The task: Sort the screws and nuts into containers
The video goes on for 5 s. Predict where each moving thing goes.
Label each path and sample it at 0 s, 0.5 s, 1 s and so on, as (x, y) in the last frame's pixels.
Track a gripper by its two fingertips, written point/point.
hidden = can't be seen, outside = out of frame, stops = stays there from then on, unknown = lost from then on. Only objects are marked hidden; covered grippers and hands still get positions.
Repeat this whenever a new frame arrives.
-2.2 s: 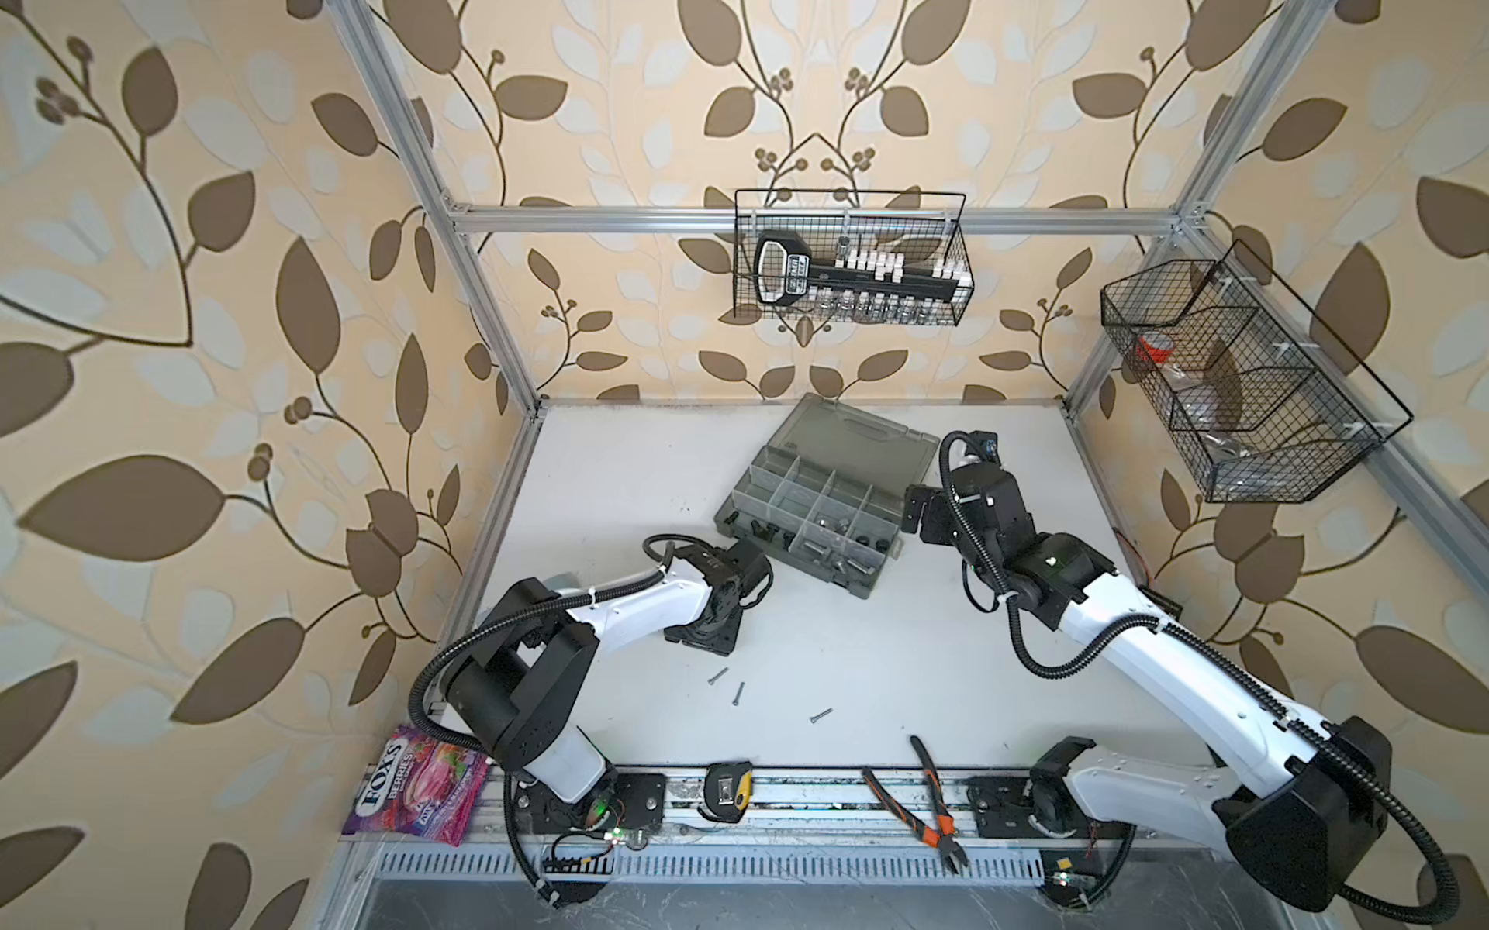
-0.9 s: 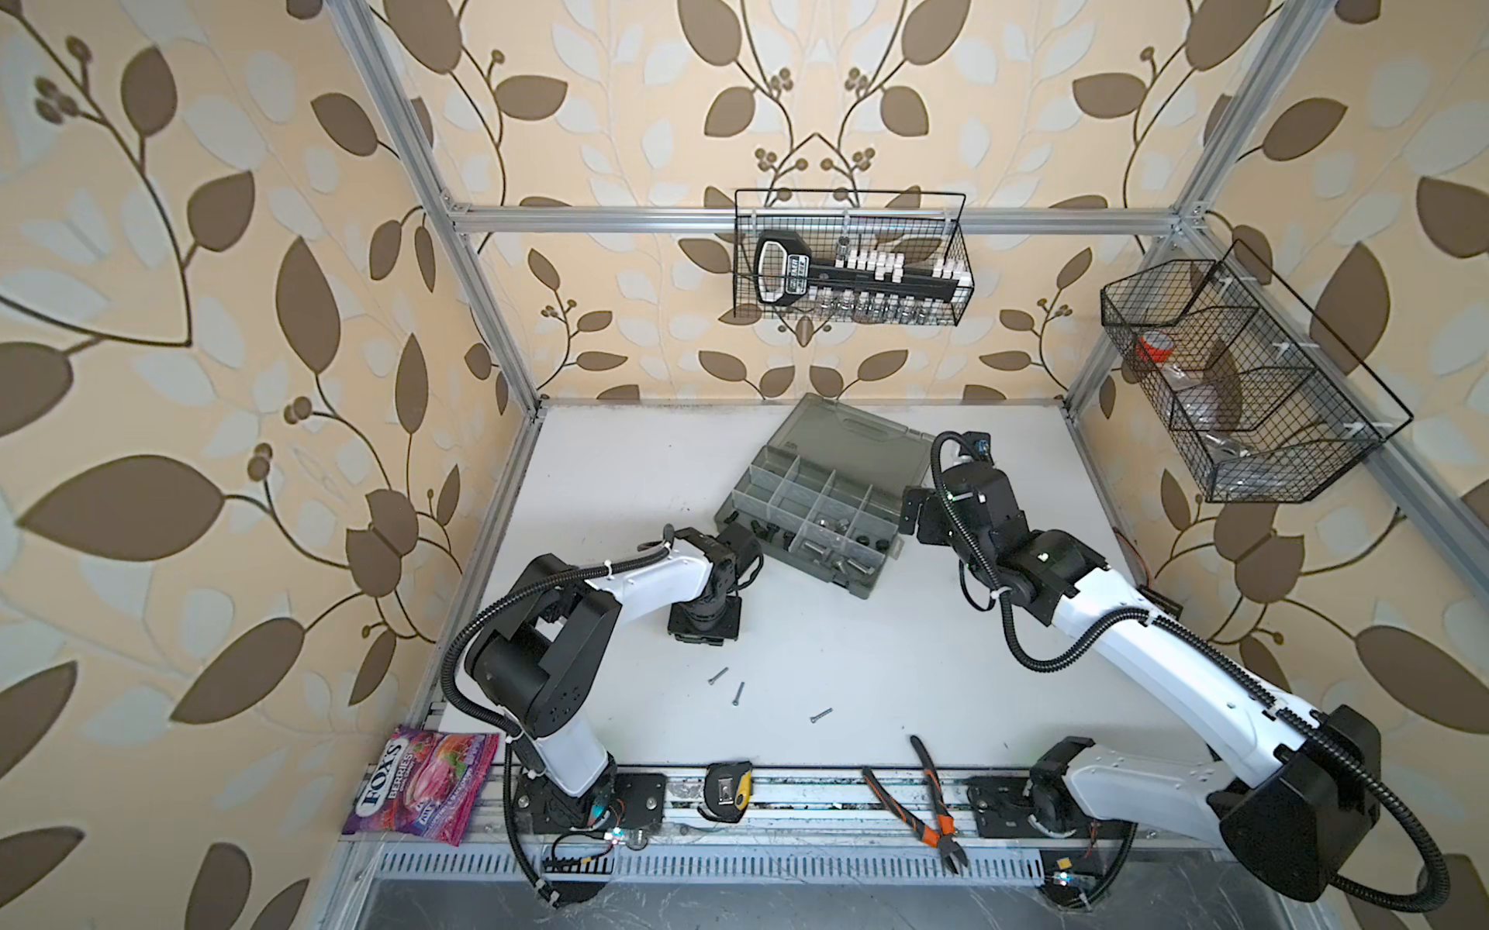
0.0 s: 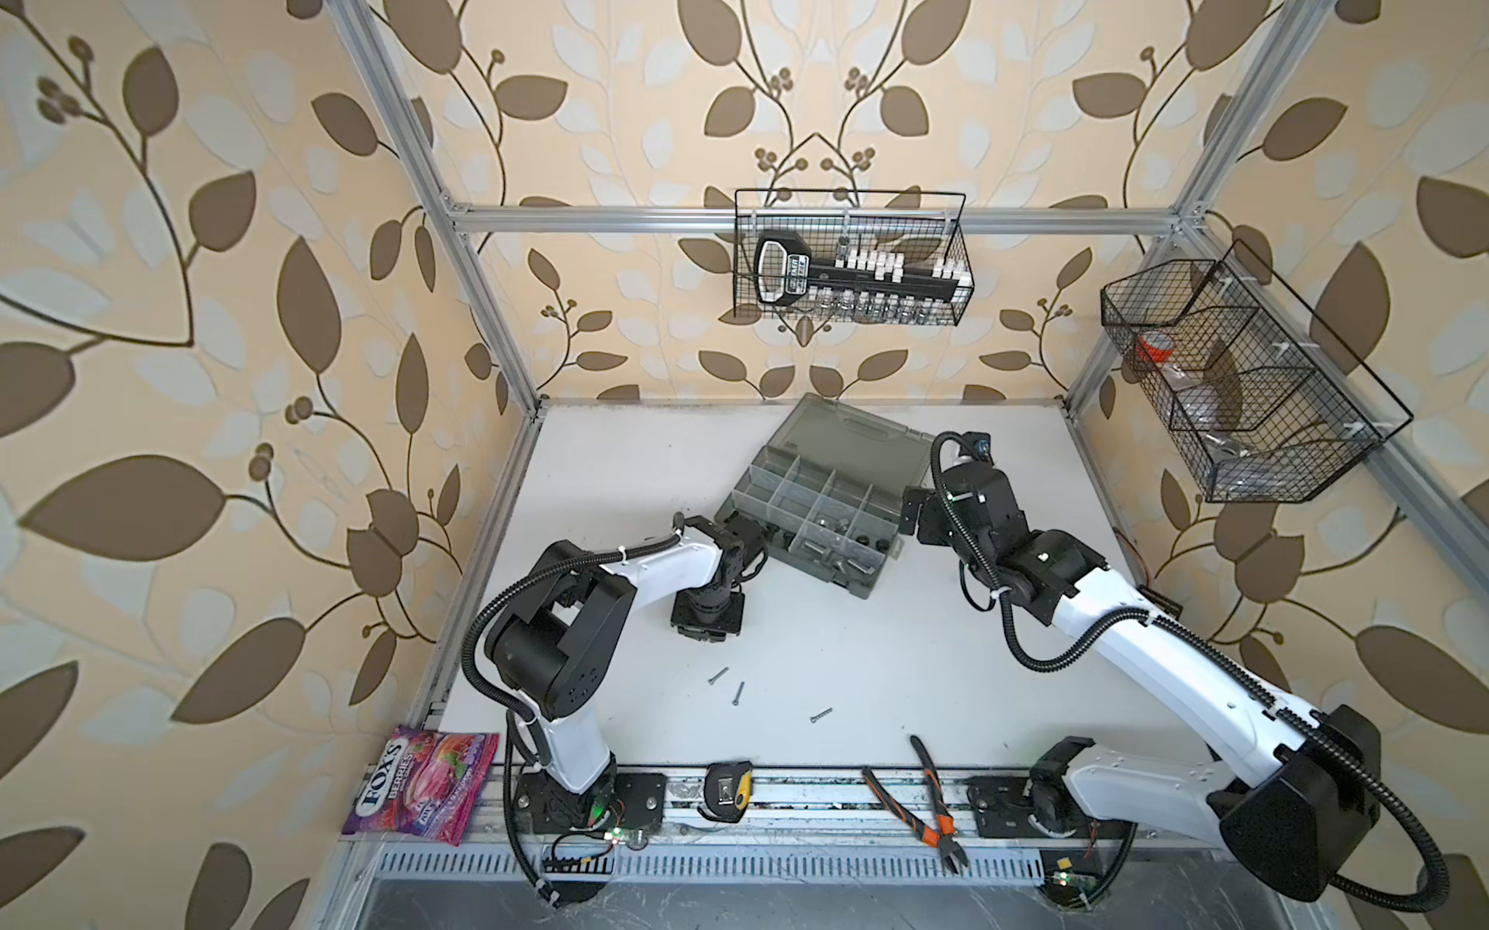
small metal screw: hidden hidden hidden hidden (724, 611) hidden hidden hidden hidden (793, 500) (793, 500)
robot's left gripper: (702, 638)/(713, 640) (707, 635)/(715, 636) (713, 634)/(714, 634) (713, 633)/(715, 633) (732, 595)/(733, 595) (771, 530)/(772, 530) (801, 495)/(802, 495) (801, 497)/(804, 497) (793, 496)/(806, 498) (739, 535)/(758, 536) (703, 642)/(724, 643)

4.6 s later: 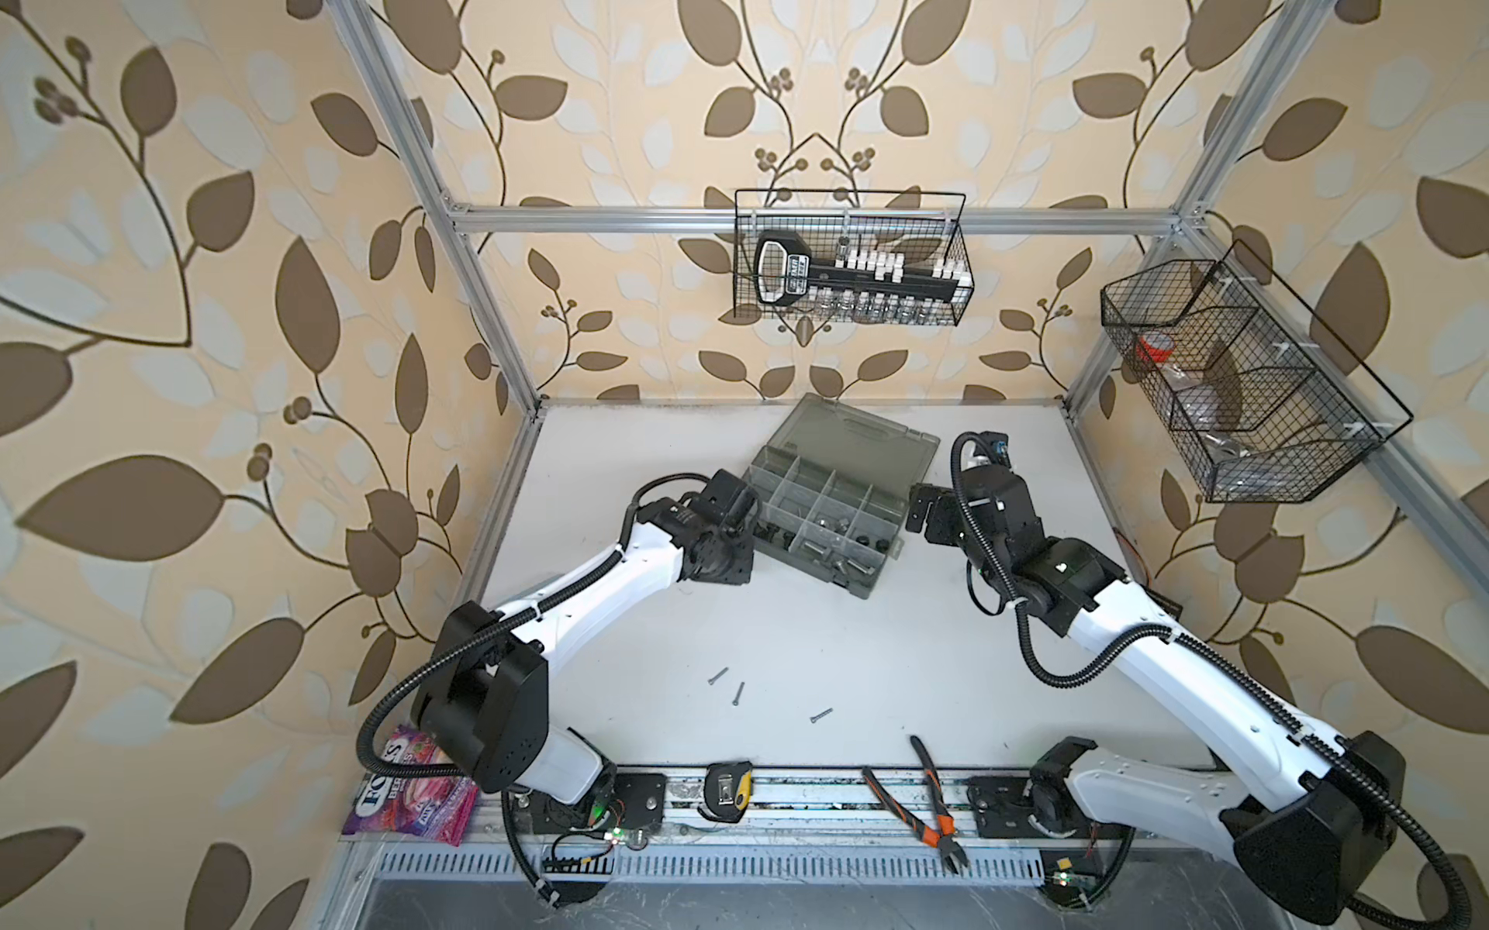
robot's left gripper: (721, 566)/(740, 567) (705, 651)/(725, 653) (711, 667)/(728, 669) (714, 672)/(728, 674) (718, 674)/(722, 675) (722, 671)/(724, 671) (768, 586)/(770, 586) (794, 510)/(795, 510) (796, 492)/(797, 492) stops

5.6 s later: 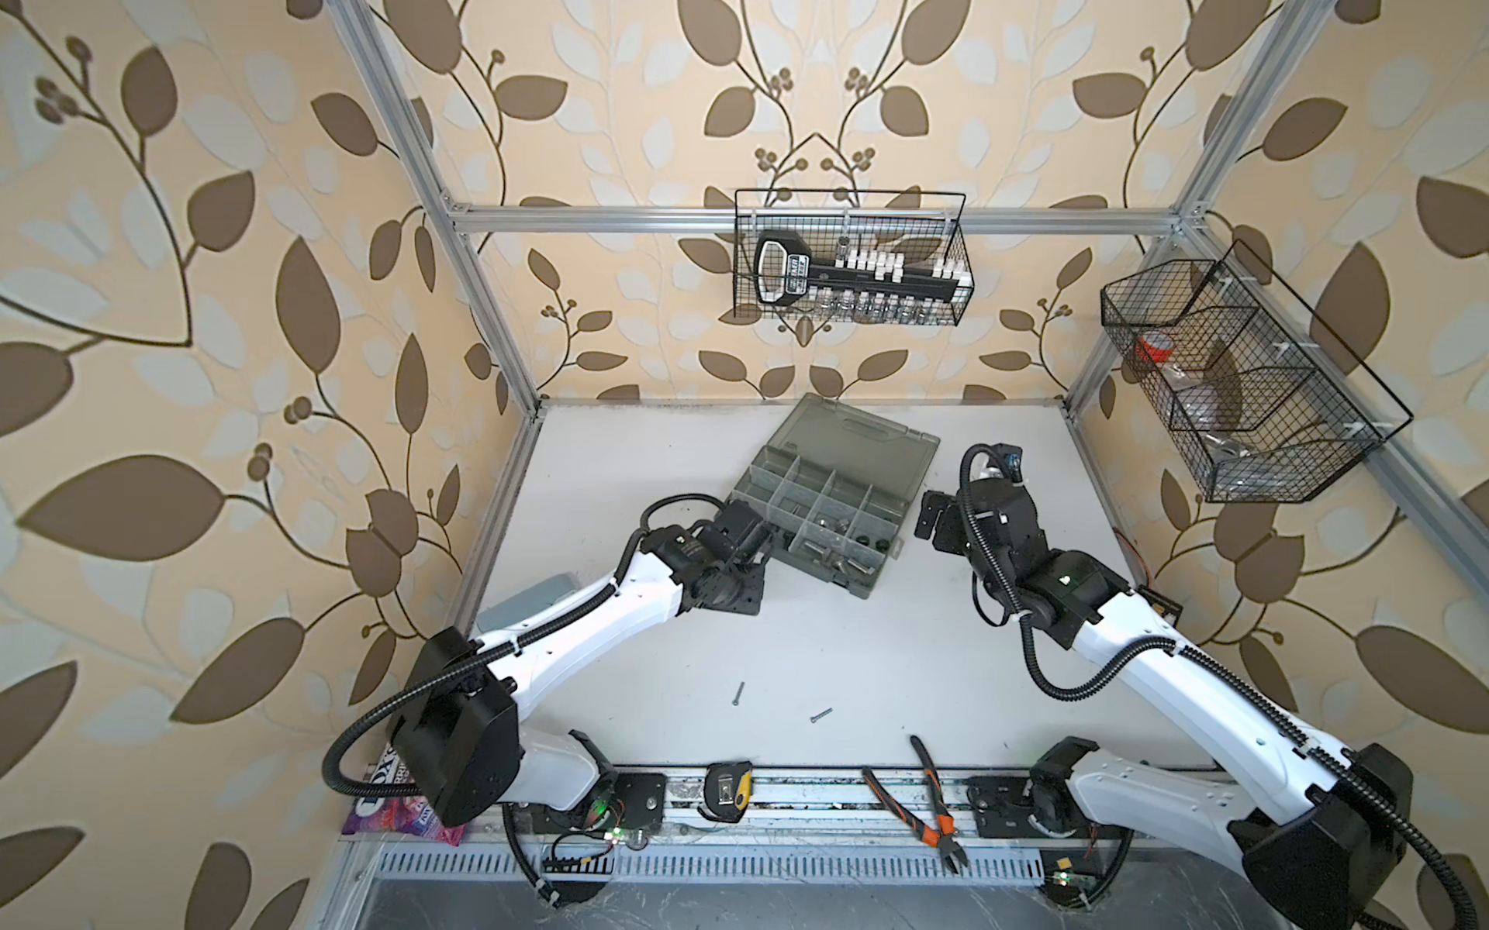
robot's left gripper: (724, 590)/(755, 593) (711, 656)/(751, 660) (725, 676)/(746, 680) (729, 688)/(745, 690) (734, 694)/(742, 695) (741, 694)/(742, 694) (744, 690)/(745, 690) (774, 635)/(776, 636) (798, 531)/(800, 531) (797, 491)/(798, 491) (789, 496)/(803, 496)

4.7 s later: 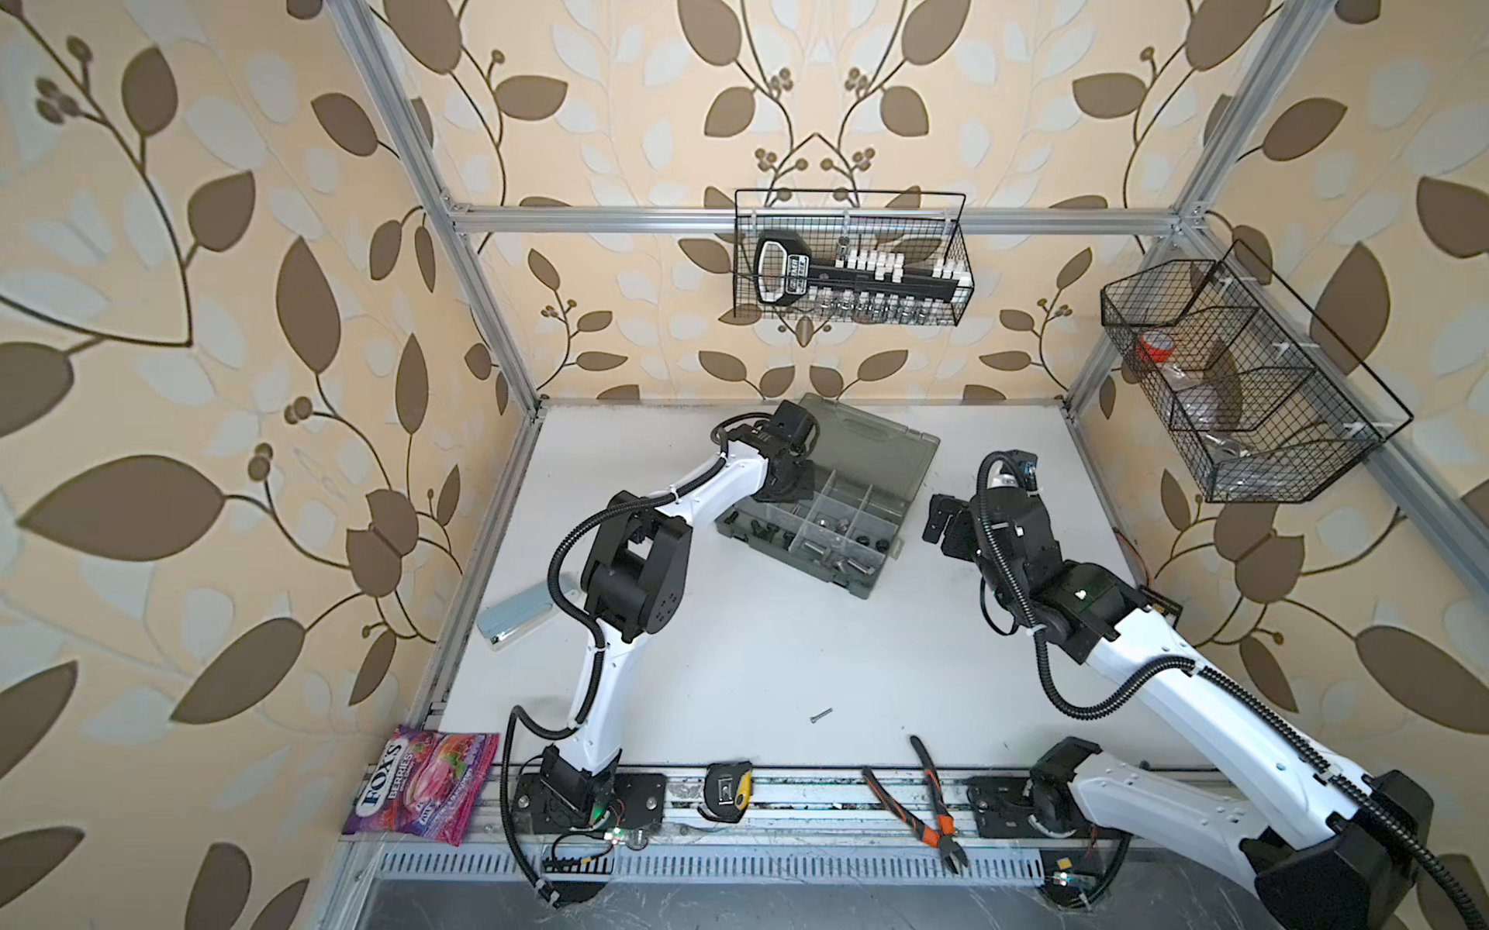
robot's left gripper: (796, 492)/(797, 492) (787, 494)/(803, 494) (751, 483)/(805, 482) (734, 523)/(792, 530) (770, 594)/(818, 621) (805, 673)/(832, 704) (819, 701)/(838, 730) (817, 703)/(831, 724) (818, 707)/(828, 722) (818, 713)/(826, 724) (826, 717)/(828, 721)

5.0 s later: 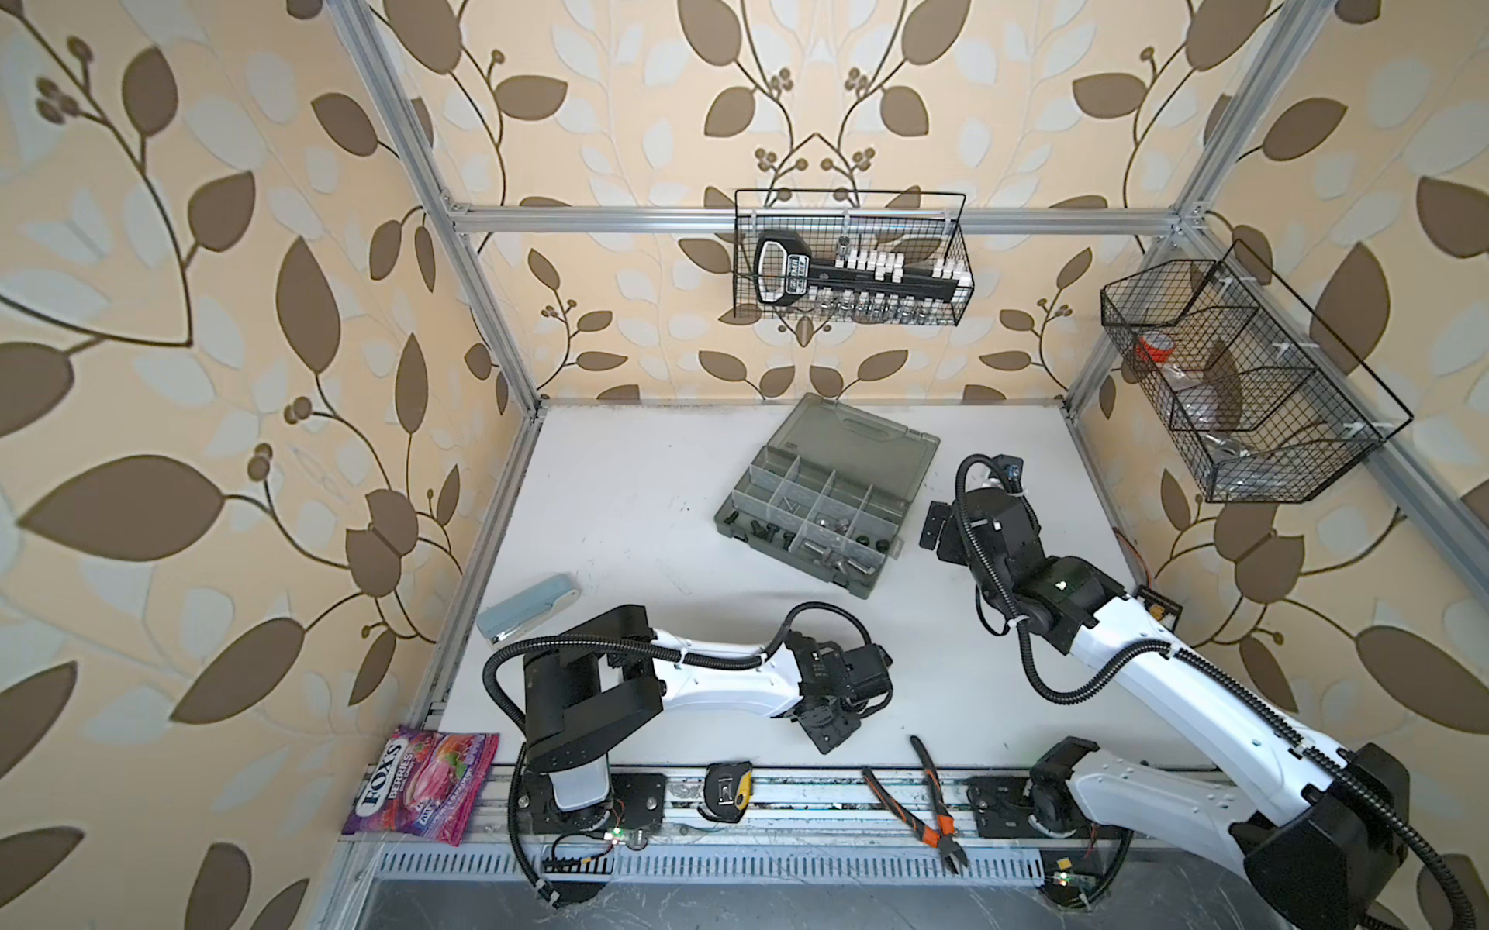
robot's left gripper: (826, 717)/(828, 721) (827, 719)/(828, 720) (825, 706)/(826, 707) (803, 638)/(804, 639) (758, 551)/(760, 551) (783, 486)/(784, 486) (800, 485)/(801, 485) (798, 491)/(799, 491) (793, 495)/(800, 495) (785, 490)/(806, 490) (738, 457)/(796, 455)

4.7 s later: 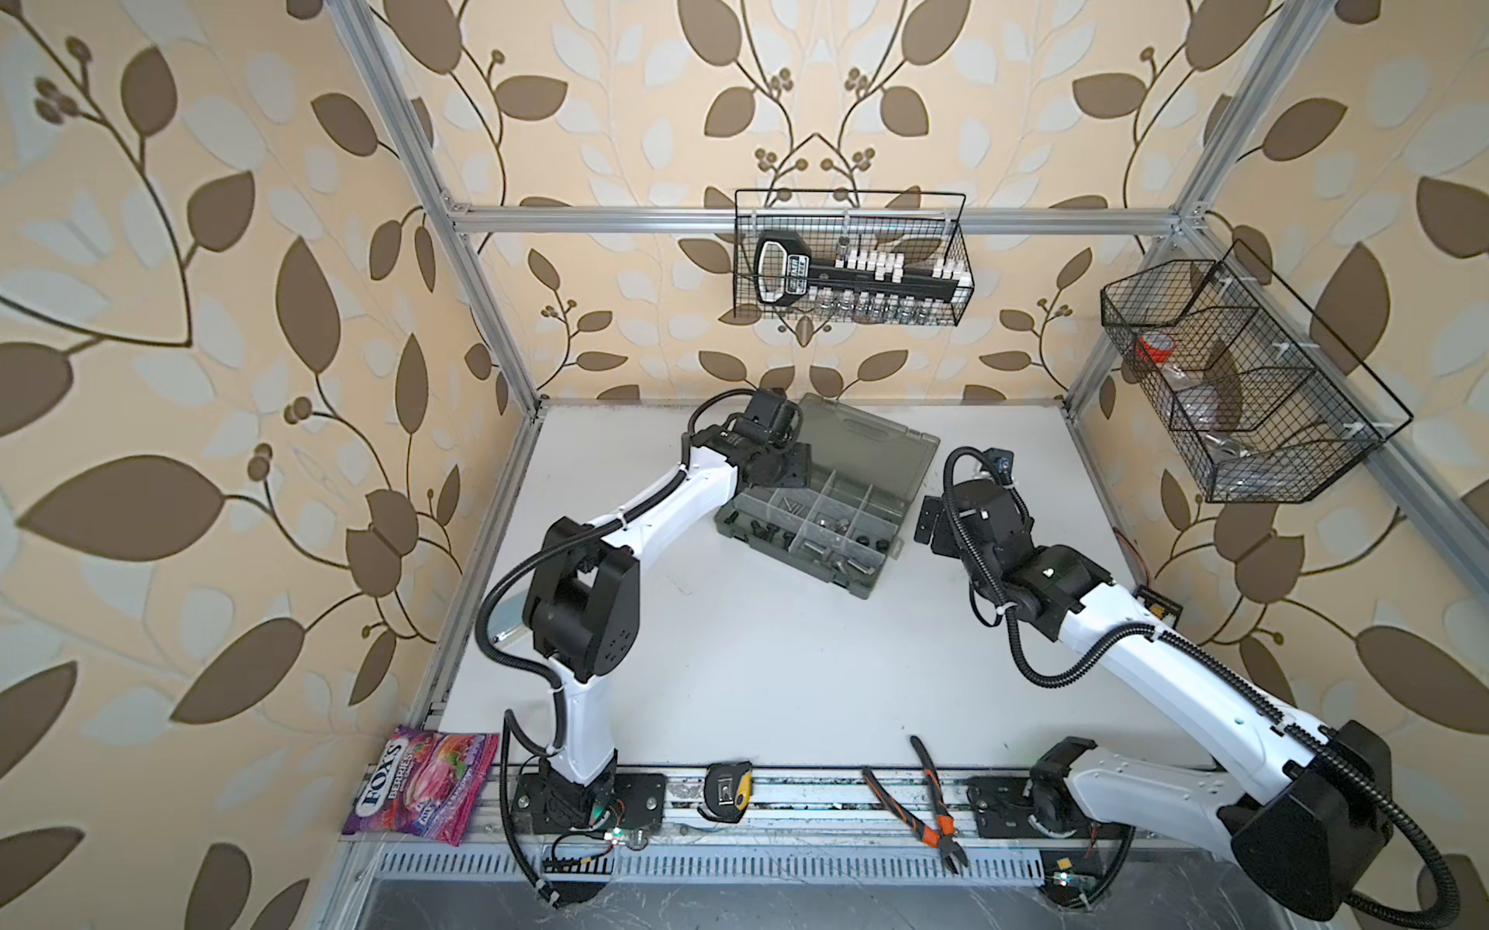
robot's left gripper: (773, 468)/(810, 468) (702, 477)/(763, 474) (583, 523)/(651, 503) (541, 565)/(605, 536) (546, 568)/(605, 546) (578, 561)/(634, 548) (606, 541)/(660, 537) stops
robot's right gripper: (929, 505)/(994, 518) (937, 499)/(1002, 517) (953, 510)/(1019, 529) (974, 524)/(1041, 540) (1007, 521)/(1070, 545) (1023, 516)/(1086, 541) (1008, 532)/(1069, 550) (974, 523)/(1032, 526) stops

